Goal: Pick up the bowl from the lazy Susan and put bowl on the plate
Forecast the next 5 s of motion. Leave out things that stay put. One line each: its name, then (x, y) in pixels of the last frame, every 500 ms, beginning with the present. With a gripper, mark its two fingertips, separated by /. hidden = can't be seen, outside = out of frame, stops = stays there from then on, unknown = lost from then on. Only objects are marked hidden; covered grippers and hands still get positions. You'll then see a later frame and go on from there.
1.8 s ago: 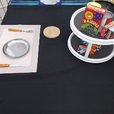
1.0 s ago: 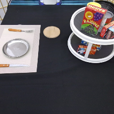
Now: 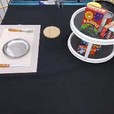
black bowl: (104, 9) (104, 9) (104, 9) (104, 9) (103, 8) (97, 9) (93, 9) (92, 9) (92, 9) (92, 9) (90, 10)
red raisins box: (93, 20) (93, 20) (93, 20) (93, 20) (95, 21) (102, 23) (107, 23) (108, 23) (108, 23) (108, 23) (110, 23)
green parmesan canister: (92, 15) (92, 15) (92, 15) (92, 15) (92, 15) (94, 17) (97, 19) (97, 19) (97, 19) (97, 19) (98, 19)
gripper: (62, 8)/(77, 3) (67, 14)/(80, 6) (66, 20)/(79, 13) (66, 25)/(78, 17) (66, 28)/(77, 21) (67, 34)/(79, 27) (69, 37)/(81, 29) (65, 29)/(77, 20) (64, 24)/(75, 16) (66, 24)/(77, 16) (66, 26)/(77, 20)

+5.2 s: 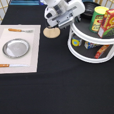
black bowl: (89, 10) (88, 12) (86, 14) (85, 15) (85, 15) (85, 15) (85, 15) (85, 15) (85, 15) (81, 12) (72, 8)
red raisins box: (110, 23) (112, 26) (113, 28) (113, 29) stops
green parmesan canister: (99, 19) (102, 20) (106, 20) (107, 20) stops
gripper: (66, 28)/(77, 22) (68, 33)/(81, 28) (69, 31)/(83, 25) (62, 20)/(77, 13) (60, 11)/(76, 6) (64, 14)/(78, 10) (65, 14)/(79, 11) (65, 14)/(79, 12) (70, 15)/(74, 15) (73, 10)/(73, 10) (63, 2)/(63, 2)

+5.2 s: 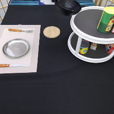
black bowl: (68, 7) (50, 12) (35, 20) (24, 26) (16, 33) (11, 39) (14, 44) (16, 45) (17, 46) stops
gripper: (55, 2)/(56, 2) (39, 8)/(39, 8) (25, 15)/(25, 15) (16, 21)/(16, 21) (10, 26)/(10, 26) (9, 32)/(9, 32) (13, 37)/(13, 37) (16, 39)/(16, 39) (14, 36)/(15, 39) (9, 28)/(11, 35) (7, 18)/(10, 25)

